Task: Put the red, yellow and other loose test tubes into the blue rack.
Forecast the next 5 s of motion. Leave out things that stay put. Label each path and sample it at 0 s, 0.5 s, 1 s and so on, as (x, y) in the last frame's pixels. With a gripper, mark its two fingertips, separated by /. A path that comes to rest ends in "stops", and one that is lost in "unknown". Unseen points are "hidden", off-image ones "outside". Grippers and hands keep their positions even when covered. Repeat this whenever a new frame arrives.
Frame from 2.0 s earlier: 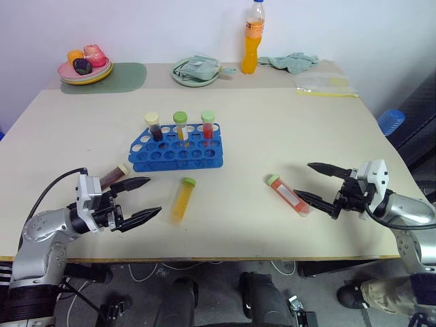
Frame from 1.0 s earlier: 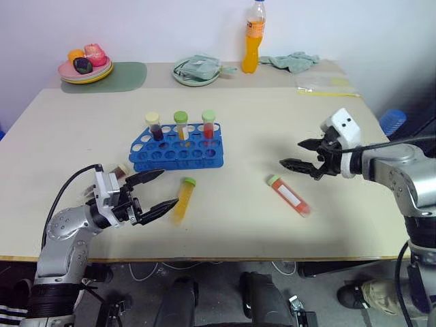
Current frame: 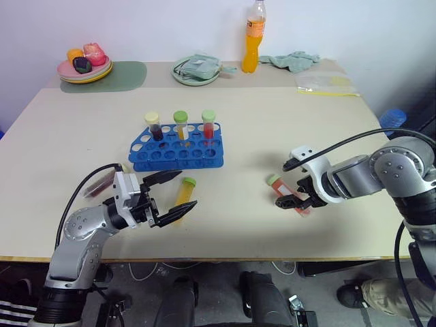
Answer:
red test tube with green cap: (289, 196) (271, 176) (249, 149) (215, 119) (202, 136) (198, 140) (202, 147) (201, 148) (205, 148) (209, 148) (212, 148)
dark brown test tube with cream cap: (106, 182) (106, 182) (104, 183) hidden (98, 186) (97, 187) (97, 186) hidden (102, 185) (106, 182) (110, 181)
left gripper: (183, 171)/(198, 201) (179, 171)/(195, 201) (176, 169)/(191, 199) (157, 159)/(173, 187) (142, 161)/(161, 186) (141, 160)/(161, 185) (142, 159)/(163, 183) (142, 168)/(162, 190) (153, 176)/(175, 194) (171, 186)/(196, 198) (174, 187)/(196, 201)
right gripper: (297, 183)/(275, 202) (277, 170)/(260, 183) (255, 149)/(241, 157) (220, 114)/(206, 121) (207, 132)/(195, 137) (203, 133)/(189, 141) (210, 136)/(185, 153) (258, 130)/(234, 147) (245, 150)/(240, 187) (243, 166)/(242, 206) (240, 168)/(237, 206)

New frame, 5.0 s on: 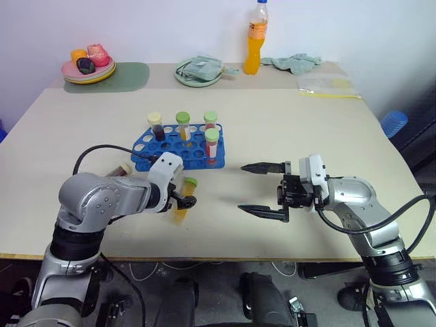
yellow test tube with green cap: (185, 201) (177, 196) (172, 149) (174, 128) (191, 136) (186, 143) (185, 148) (184, 152) stops
left gripper: (174, 187)/(196, 201) (171, 185)/(187, 194) (165, 139)/(182, 145) (170, 119)/(185, 124) (186, 127)/(200, 133) (180, 135)/(194, 139) (145, 145)/(163, 154) (110, 156)/(133, 168) (89, 169)/(108, 181) (101, 173)/(117, 186) (103, 175)/(114, 185)
right gripper: (240, 168)/(237, 206) (240, 170)/(236, 207) (241, 166)/(237, 202) (243, 161)/(237, 196) (247, 157)/(240, 191) (247, 146)/(239, 181) (246, 148)/(239, 182) (245, 150)/(239, 184) (242, 155)/(236, 189) stops

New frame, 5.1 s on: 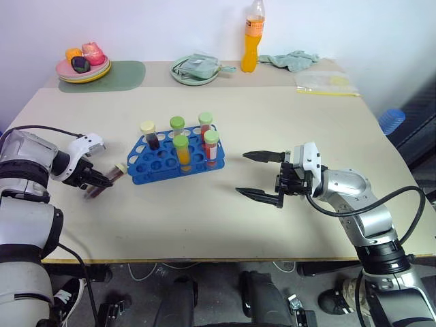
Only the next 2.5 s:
dark brown test tube with cream cap: (106, 181) (81, 163) (109, 129) (131, 134) (142, 145) (153, 157)
left gripper: (102, 176)/(113, 185) (81, 159)/(91, 166) (106, 127)/(121, 130) (124, 129)/(142, 134) (131, 138)/(154, 146) (138, 147)/(167, 158)

